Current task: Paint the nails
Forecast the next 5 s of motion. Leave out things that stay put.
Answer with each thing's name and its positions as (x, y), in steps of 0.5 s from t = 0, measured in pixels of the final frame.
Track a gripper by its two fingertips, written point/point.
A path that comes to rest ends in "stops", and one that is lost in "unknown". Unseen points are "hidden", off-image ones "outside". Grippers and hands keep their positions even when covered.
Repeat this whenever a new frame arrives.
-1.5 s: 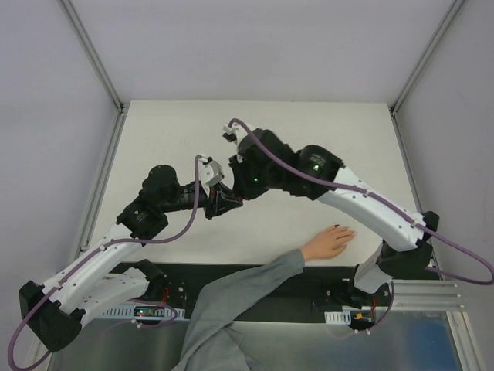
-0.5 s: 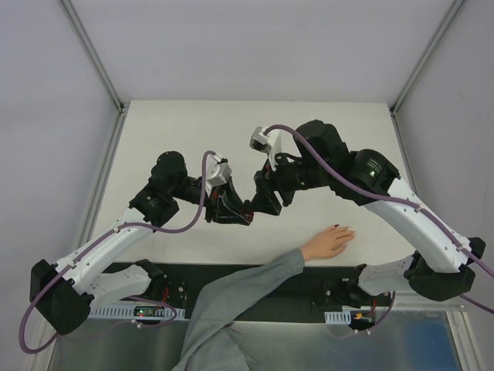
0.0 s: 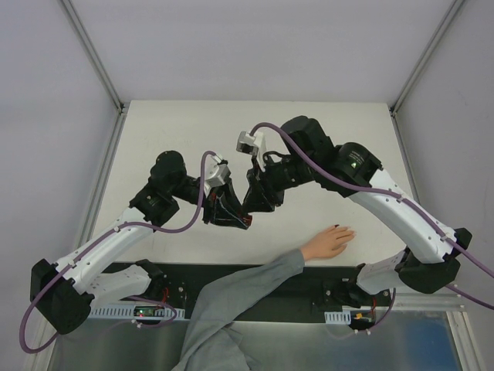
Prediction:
red nail polish bottle: (246, 216) (244, 204) (243, 192) hidden hidden hidden hidden (245, 214) (245, 213) hidden (242, 212)
robot's left gripper: (251, 220)/(249, 225) (243, 199)/(244, 203) (242, 185)/(244, 189) (250, 212)/(249, 216) (250, 217)/(248, 221) (241, 196)/(242, 200) (250, 205)/(249, 209) (248, 220)/(246, 224) (245, 196)/(246, 200) (243, 194)/(244, 199) (248, 215)/(246, 219)
robot's right gripper: (243, 210)/(245, 202) (237, 194)/(238, 193) (240, 193)/(255, 184) (248, 208)/(256, 194) (240, 205)/(240, 204) (234, 188)/(236, 187) (244, 195)/(260, 182) (235, 211)/(238, 203) (235, 189)/(238, 187) (233, 190)/(248, 181) (243, 209)/(247, 200)

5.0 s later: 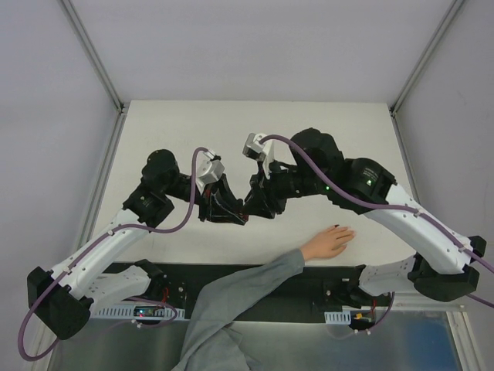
red nail polish bottle: (242, 213) hidden hidden hidden (241, 210) (242, 211) (242, 196) (243, 204) (243, 215) (243, 213) (243, 211)
robot's left gripper: (248, 216)/(246, 220) (247, 218)/(245, 223) (238, 191)/(240, 195) (248, 203)/(247, 207) (246, 215)/(244, 219) (246, 199)/(246, 203) (243, 190)/(244, 194) (248, 216)/(247, 220) (249, 215)/(247, 219) (245, 190)/(246, 194) (249, 208)/(247, 212)
robot's right gripper: (242, 210)/(245, 201) (236, 208)/(237, 207) (230, 186)/(233, 185) (243, 201)/(256, 185) (232, 207)/(235, 198) (234, 193)/(236, 192) (234, 195)/(252, 180) (243, 202)/(249, 188) (235, 204)/(235, 203) (237, 187)/(249, 179) (247, 203)/(255, 186)

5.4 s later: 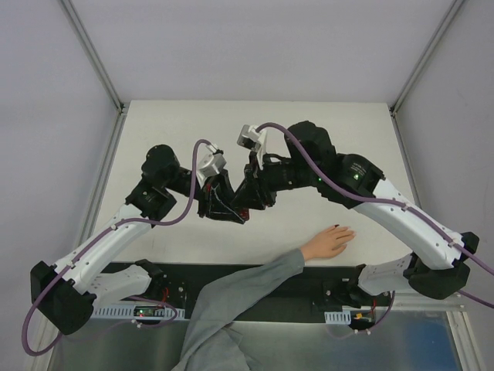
red nail polish bottle: (242, 211) hidden hidden (242, 209) (242, 203) (249, 184) hidden hidden hidden (284, 175) (232, 195)
robot's left gripper: (247, 215)/(245, 219) (248, 193)/(248, 197) (247, 193)/(248, 197) (247, 209)/(246, 213) (247, 206)/(246, 210) (243, 176)/(248, 203) (216, 156)/(235, 180) (213, 156)/(233, 178) (212, 156)/(233, 178) (211, 155)/(232, 178) (166, 149)/(197, 158)
robot's right gripper: (231, 204)/(233, 198) (237, 183)/(239, 181) (241, 188)/(256, 173) (235, 203)/(241, 192) (236, 199)/(237, 197) (247, 180)/(249, 178) (319, 148)/(321, 148) (332, 148)/(334, 148) (330, 150)/(331, 150) (301, 160)/(303, 160) (230, 190)/(231, 189)

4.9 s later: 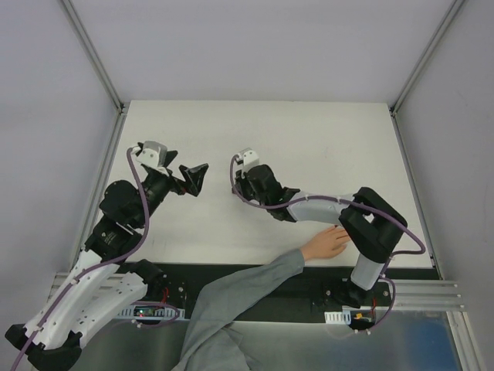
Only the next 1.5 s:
red nail polish bottle: (235, 189) (217, 219) stops
robot's left gripper: (177, 149)/(206, 162) (153, 150)/(185, 154) (155, 150)/(187, 154) (158, 150)/(190, 154)
robot's right gripper: (238, 185)/(239, 184) (216, 216)/(217, 215) (216, 220)/(222, 214) (224, 213)/(241, 200)

